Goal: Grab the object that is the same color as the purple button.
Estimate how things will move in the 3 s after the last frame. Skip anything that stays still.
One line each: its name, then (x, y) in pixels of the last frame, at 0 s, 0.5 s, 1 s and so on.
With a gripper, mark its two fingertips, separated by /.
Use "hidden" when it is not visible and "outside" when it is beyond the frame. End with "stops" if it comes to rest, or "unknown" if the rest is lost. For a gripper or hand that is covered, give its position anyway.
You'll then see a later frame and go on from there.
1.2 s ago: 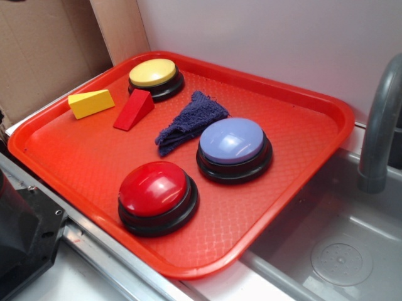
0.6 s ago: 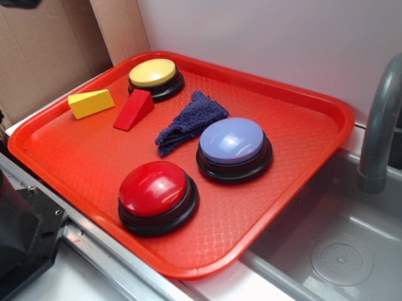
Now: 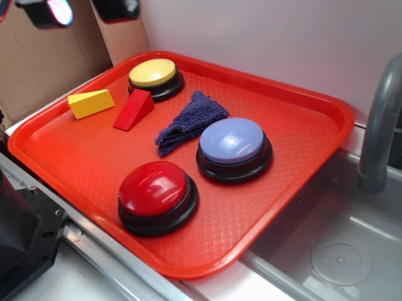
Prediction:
dark purple cloth: (190, 122) (190, 123) (188, 124) (186, 125) (177, 121) (155, 110) (86, 71)
robot's right gripper: (69, 29)/(122, 22) (139, 60)/(189, 48) (179, 105)/(223, 95) (187, 119)/(220, 111) (187, 120)/(210, 115) (177, 99)/(197, 97) (133, 50)/(150, 53)

